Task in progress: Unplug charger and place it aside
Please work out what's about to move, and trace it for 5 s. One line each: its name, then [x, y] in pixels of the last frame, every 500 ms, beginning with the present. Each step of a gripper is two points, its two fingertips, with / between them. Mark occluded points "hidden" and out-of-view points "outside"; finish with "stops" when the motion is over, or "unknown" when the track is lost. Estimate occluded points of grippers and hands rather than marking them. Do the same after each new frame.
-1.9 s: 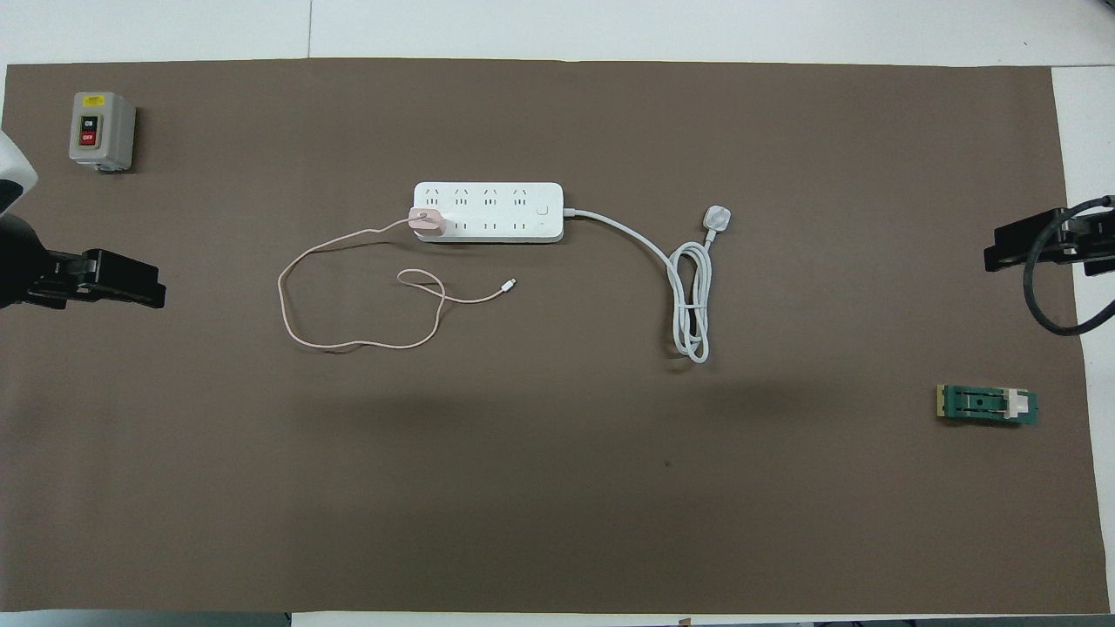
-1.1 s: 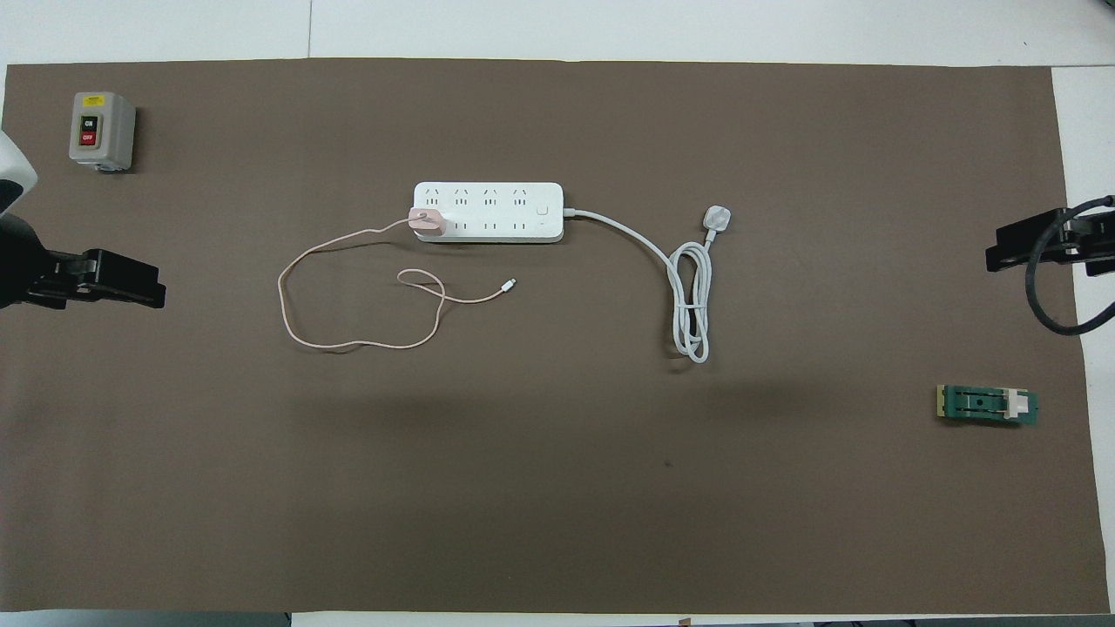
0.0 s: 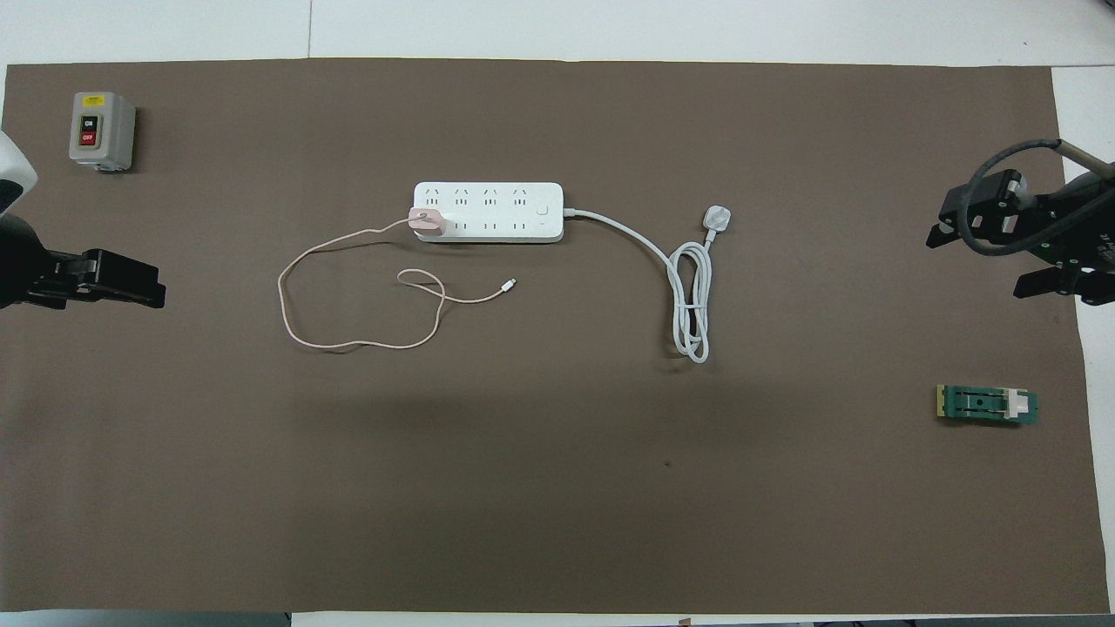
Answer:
robot's left gripper: [153, 296]/[60, 298] [153, 296]/[60, 298] [153, 296]/[60, 298] [153, 296]/[60, 299] [153, 299]/[60, 301] [159, 310]/[65, 317] [201, 281]/[114, 329] [292, 216]/[253, 291] [347, 160]/[338, 229] [381, 147]/[383, 212] [410, 156]/[412, 220]
robot's right gripper: [1018, 284]/[936, 239] [929, 301]/[873, 227] [793, 278]/[767, 200] [674, 262]/[666, 189] [604, 240]/[598, 174] [575, 246]/[573, 185] [561, 243]/[558, 183] [551, 242]/[550, 182] [543, 238]/[541, 179] stops

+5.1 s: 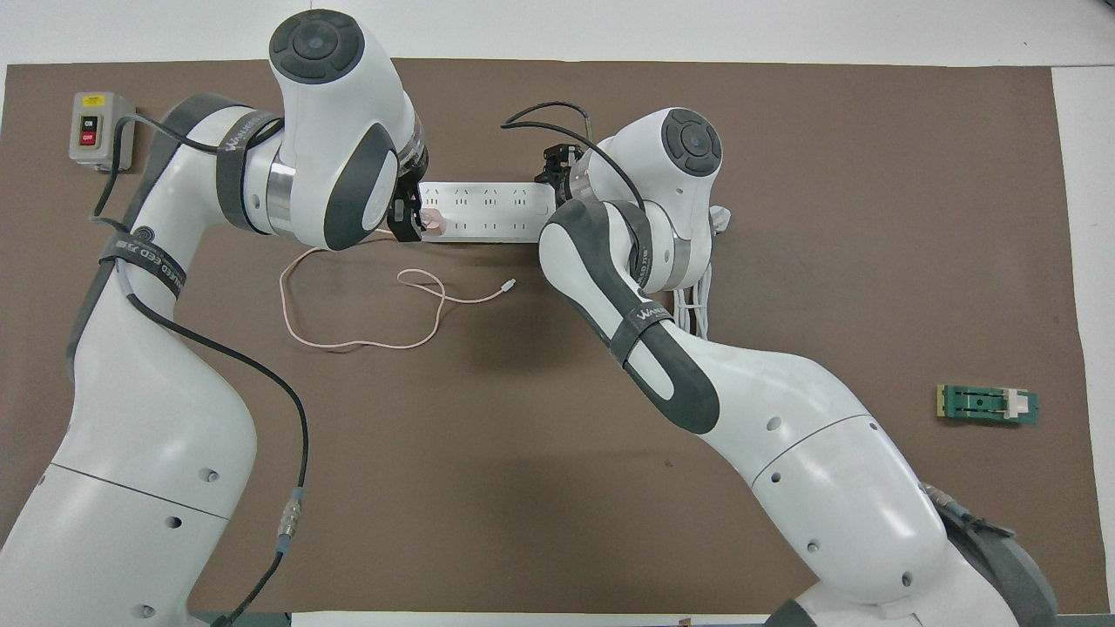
pink charger with cable: [425, 219] [425, 219] [425, 219] [425, 219] [425, 219] [425, 219] [426, 219] [396, 216] [379, 214] [346, 259] [281, 313]
robot's left gripper: [414, 161]/[416, 224] [418, 182]/[419, 243] [422, 188]/[424, 249] [429, 207]/[429, 249] [429, 211]/[428, 232] [429, 211]/[428, 232] [428, 210]/[427, 231] [396, 205]/[392, 228] [382, 205]/[372, 226] [357, 247]/[337, 262] [289, 302]/[266, 310]
robot's right gripper: [546, 240]/[540, 182] [546, 240]/[541, 181] [546, 238]/[541, 183] [545, 238]/[541, 183] [545, 238]/[541, 183] [545, 238]/[541, 183] [545, 238]/[541, 183] [545, 238]/[541, 183] [546, 237]/[542, 179] [563, 206]/[560, 141] [583, 195]/[580, 125]

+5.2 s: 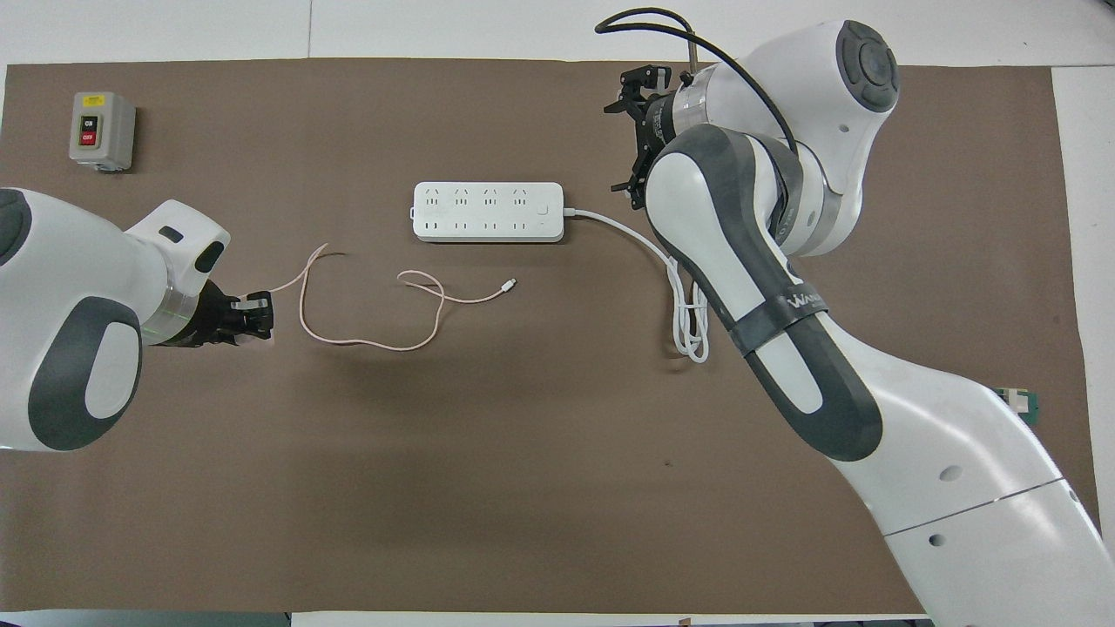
pink charger with cable: [256, 331] [265, 354] [274, 368] [270, 364] [262, 355] stops
robot's left gripper: [262, 327]/[239, 333] [268, 354]/[247, 359] [285, 370]/[266, 374] [277, 371]/[246, 376] [269, 365]/[214, 370] [182, 331]/[112, 344] [102, 320]/[16, 342] [114, 308]/[25, 327] [130, 295]/[42, 309] [136, 296]/[47, 302] [142, 302]/[54, 306]
robot's right gripper: [610, 184]/[606, 113] [730, 187]/[681, 132] [840, 181]/[772, 149] [916, 201]/[833, 180] [960, 222]/[867, 204] [998, 236]/[899, 224] [1030, 261]/[927, 247] [1056, 283]/[955, 269] [1065, 296]/[962, 285] [1070, 309]/[966, 298] [1075, 310]/[971, 298]

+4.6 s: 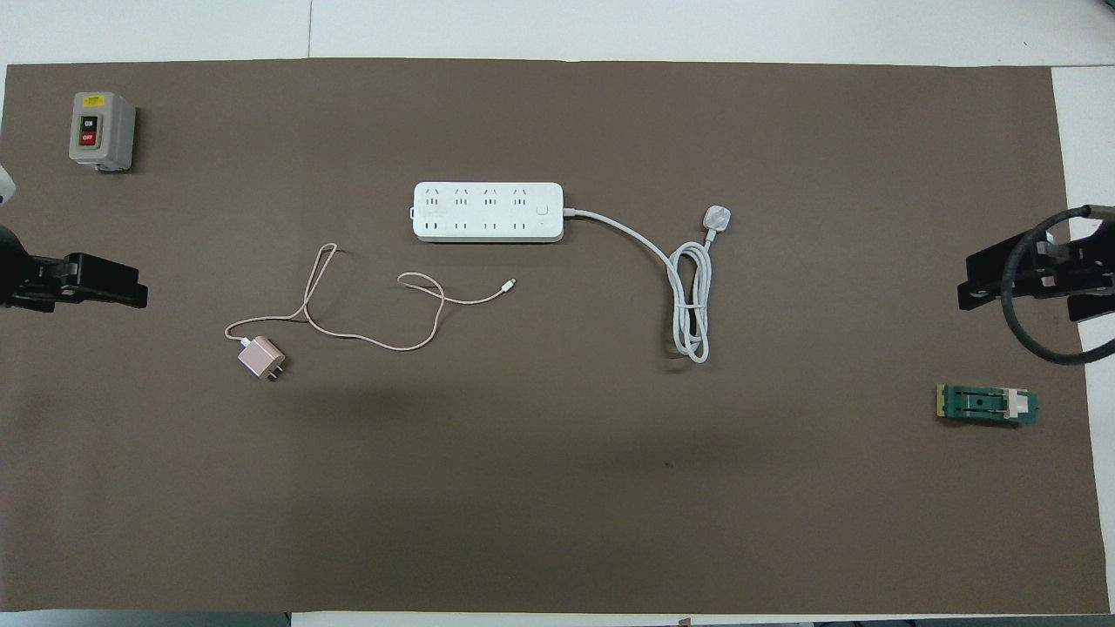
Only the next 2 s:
robot's right gripper: [1070, 309]/[967, 298] [1078, 310]/[974, 298] [1083, 310]/[979, 297] [1105, 293]/[1003, 290] [1103, 294]/[1002, 291]

